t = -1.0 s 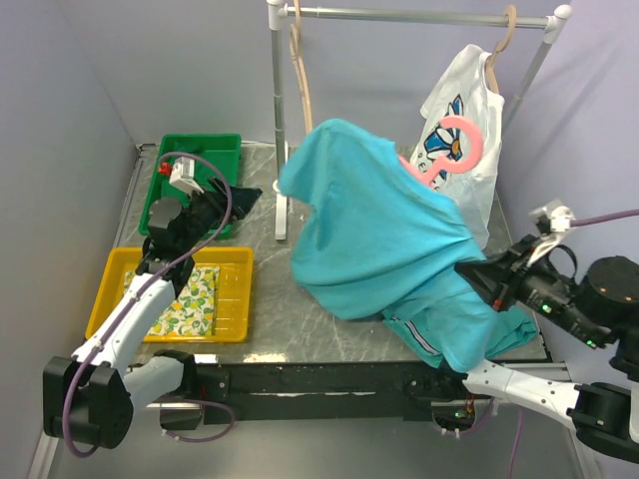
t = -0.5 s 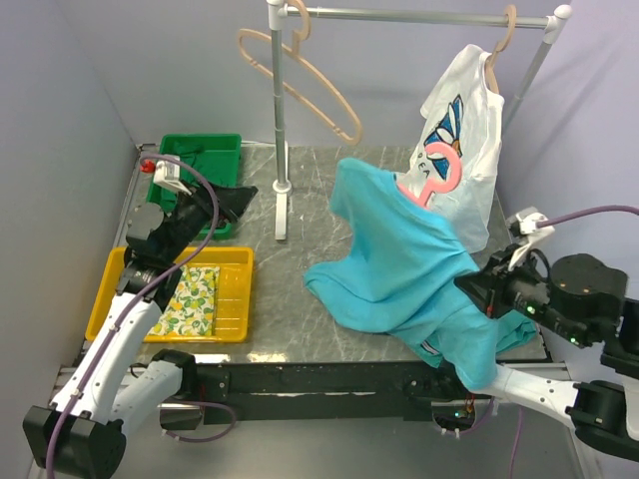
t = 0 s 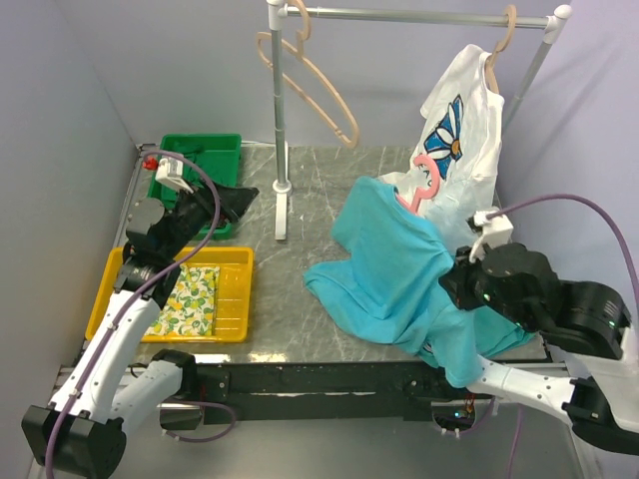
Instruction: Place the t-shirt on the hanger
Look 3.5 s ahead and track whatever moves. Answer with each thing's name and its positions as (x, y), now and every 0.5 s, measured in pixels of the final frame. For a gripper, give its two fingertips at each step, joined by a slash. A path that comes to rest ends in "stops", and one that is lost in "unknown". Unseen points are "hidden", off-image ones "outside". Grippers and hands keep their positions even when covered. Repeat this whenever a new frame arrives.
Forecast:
turquoise t-shirt: (392, 277) (372, 192) (380, 150) (383, 146) (381, 148) (385, 158) (390, 162) (392, 158)
pink hanger: (406, 222) (399, 111) (410, 71) (411, 57) (412, 58) (418, 69) (421, 77) (421, 77)
empty beige hanger: (307, 83) (305, 86) (300, 85) (297, 84) stops
robot's left gripper: (239, 191)/(256, 189) (241, 184)/(258, 183) (242, 174)/(260, 174) (242, 177)/(260, 179) (243, 178)/(260, 180) (242, 180)/(261, 181) (241, 189)/(261, 190) (250, 226)/(275, 225)
robot's right gripper: (439, 277)/(441, 276) (410, 166)/(412, 166) (419, 141)/(420, 141) (422, 127)/(424, 127) (415, 117)/(416, 117) (425, 118)/(427, 118) (418, 128)/(448, 133) (355, 237)/(379, 233)

